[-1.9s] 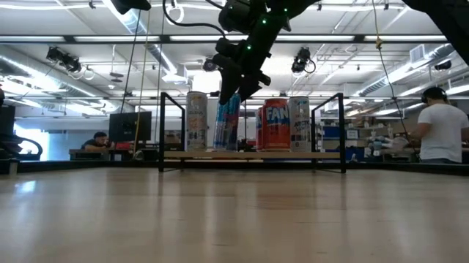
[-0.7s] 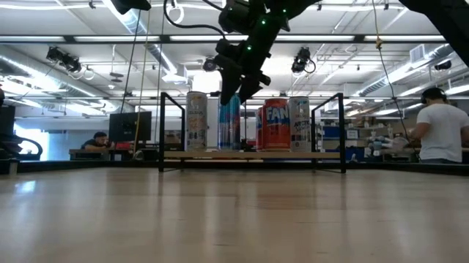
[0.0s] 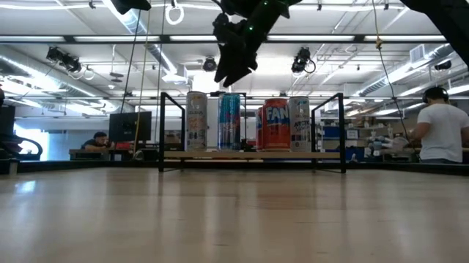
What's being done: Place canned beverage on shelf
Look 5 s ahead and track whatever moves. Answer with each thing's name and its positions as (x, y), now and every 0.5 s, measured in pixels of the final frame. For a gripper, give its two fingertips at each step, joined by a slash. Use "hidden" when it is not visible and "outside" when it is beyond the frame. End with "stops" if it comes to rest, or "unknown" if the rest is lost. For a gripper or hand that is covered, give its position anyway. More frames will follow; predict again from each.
robot's right gripper: (216, 80)/(226, 86) (225, 85)/(229, 91) (227, 95)/(231, 100) (230, 84)/(234, 89) (228, 92)/(233, 97) (227, 96)/(233, 101) (225, 96)/(233, 100) (224, 96)/(234, 100) (225, 99)/(235, 103) (223, 98)/(233, 102) (222, 92)/(234, 97)

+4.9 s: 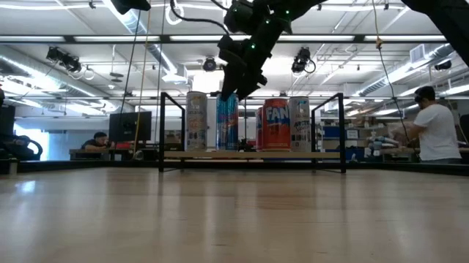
robot's left gripper: (149, 8)/outside (149, 8)/outside (149, 8)/outside (149, 8)/outside (149, 8)/outside (150, 8)/outside (151, 7)/outside (153, 5)/outside (142, 10)/outside (97, 56)/(76, 23) (23, 44)/outside
robot's right gripper: (222, 98)/(234, 102) (219, 50)/(227, 65) outside/(206, 27) outside outside outside outside outside outside outside outside

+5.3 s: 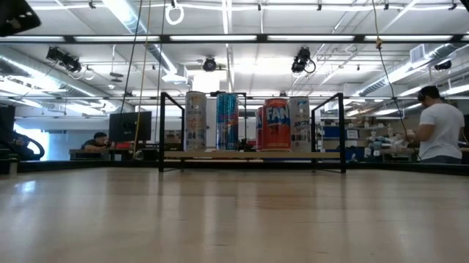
white Celsius Arctic Vibe can: hidden hidden hidden hidden hidden hidden hidden hidden hidden (11, 56) (35, 91)
robot's left gripper: outside outside outside outside outside outside outside outside outside outside (60, 112)/outside

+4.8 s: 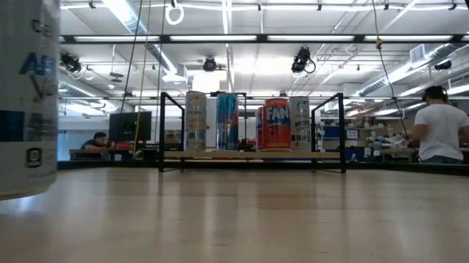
white Celsius Arctic Vibe can: (26, 95) (48, 84) (64, 50) (98, 25) (148, 16) (172, 14) (176, 13) (173, 12) (174, 11) (177, 11) (191, 11)
robot's left gripper: (27, 118)/outside (77, 86)/outside (130, 43)/outside outside outside outside outside outside outside outside outside

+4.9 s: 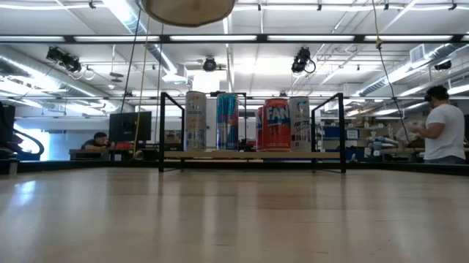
white Celsius Arctic Vibe can: (188, 10) (205, 12) (220, 13) (232, 12) (257, 15) (283, 18) (293, 31) (299, 48) (306, 81) (311, 102) (310, 112)
robot's right gripper: outside outside outside outside outside outside outside/(278, 2) (285, 25)/(289, 30) (296, 62)/(302, 66) (300, 82)/(307, 86) (302, 98)/(309, 100)

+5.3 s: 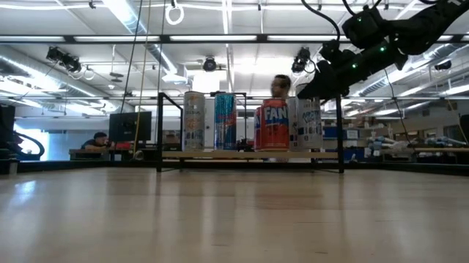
robot's right gripper: (298, 97)/(305, 100) (297, 99)/(305, 102) (297, 99)/(305, 103) (296, 98)/(304, 102) (294, 95)/(303, 99) (295, 94)/(303, 98) (297, 90)/(306, 94) (298, 68)/(304, 76) (299, 46)/(299, 59) (323, 14)/(308, 46) outside/(342, 11)

